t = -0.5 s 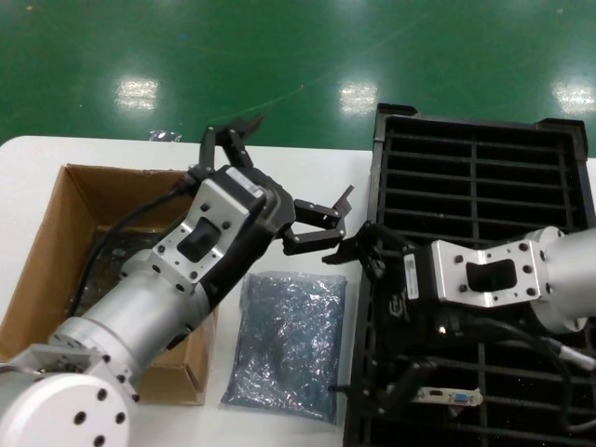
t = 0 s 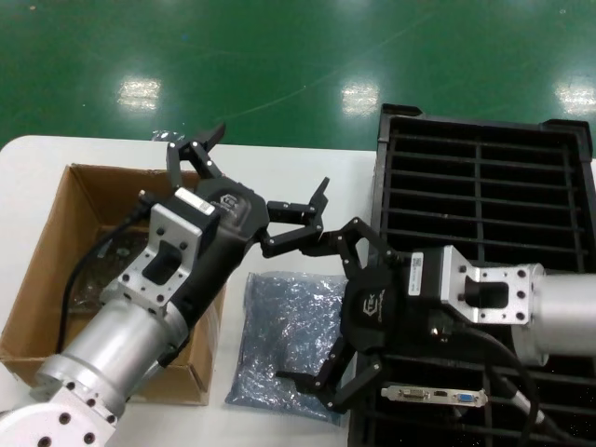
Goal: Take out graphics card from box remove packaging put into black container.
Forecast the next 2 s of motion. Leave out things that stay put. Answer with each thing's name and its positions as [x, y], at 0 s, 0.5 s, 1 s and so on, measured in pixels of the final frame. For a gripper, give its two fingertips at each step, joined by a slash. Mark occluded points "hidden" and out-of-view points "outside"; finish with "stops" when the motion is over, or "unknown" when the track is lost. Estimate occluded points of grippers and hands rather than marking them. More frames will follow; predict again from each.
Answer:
robot's left gripper: [243, 144]/[336, 205] [197, 176]/[294, 221] [134, 225]/[233, 248] [90, 268]/[188, 278] unknown
robot's right gripper: [265, 349]/[292, 227] [274, 288]/[338, 191] [406, 230]/[500, 189] [498, 272]/outside unknown

